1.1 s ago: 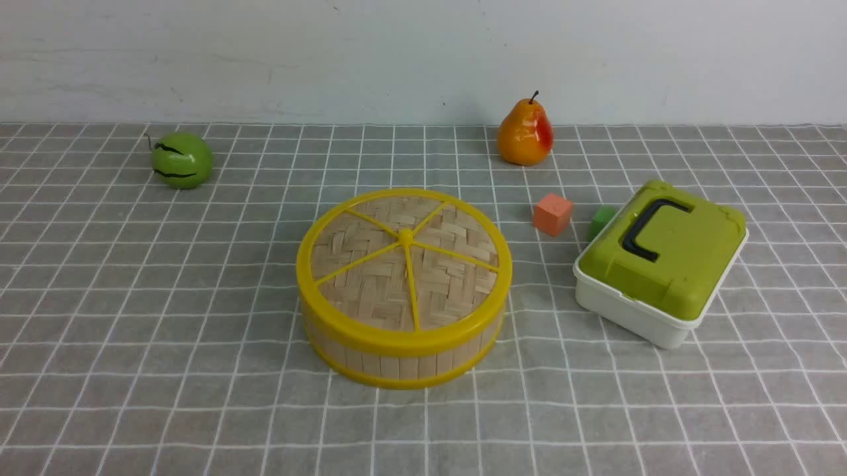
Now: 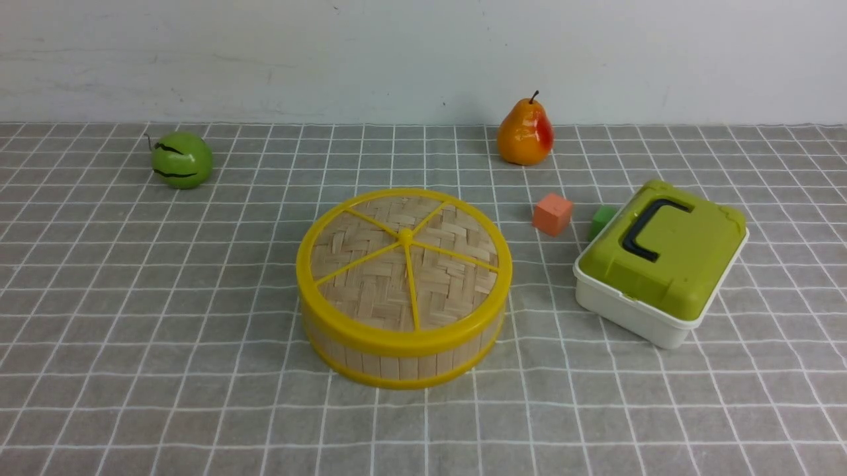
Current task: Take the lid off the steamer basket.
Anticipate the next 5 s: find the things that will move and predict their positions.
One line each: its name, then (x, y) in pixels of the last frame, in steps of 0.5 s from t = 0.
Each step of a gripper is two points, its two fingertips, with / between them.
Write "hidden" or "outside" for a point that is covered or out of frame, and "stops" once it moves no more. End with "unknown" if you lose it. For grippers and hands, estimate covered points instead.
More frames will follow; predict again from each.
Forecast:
woven bamboo steamer lid with yellow rim: (404, 268) (404, 268) (404, 268) (404, 268) (404, 268) (404, 268) (404, 268) (404, 268) (389, 196) (335, 141) (139, 226)
robot's left gripper: outside outside outside outside (178, 132)/(178, 132) (425, 201)/(425, 201) (407, 196)/(434, 204) (388, 230)/(419, 243) (402, 228)/(414, 232) (327, 40)/(341, 43) (134, 167)/(148, 167)

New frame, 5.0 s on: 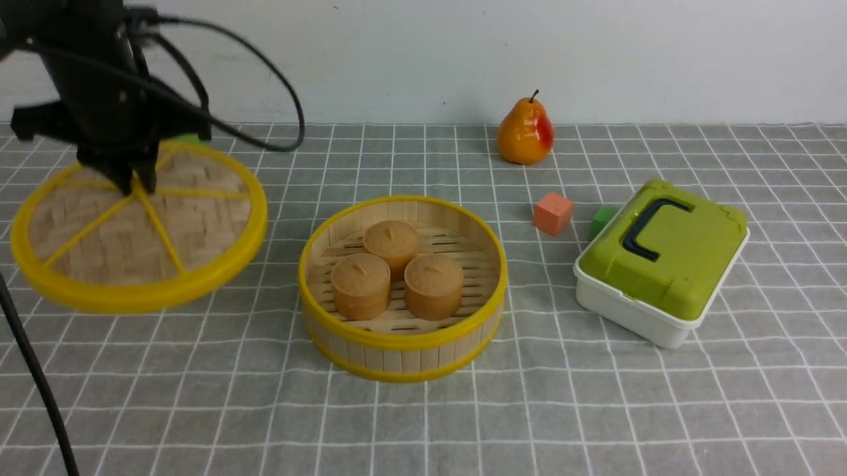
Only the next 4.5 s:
woven bamboo steamer lid with yellow rim: (139, 226) (180, 281) (189, 292) stops
robot's left gripper: (134, 167)/(148, 167) (164, 241)/(192, 238) outside outside outside outside outside outside stops

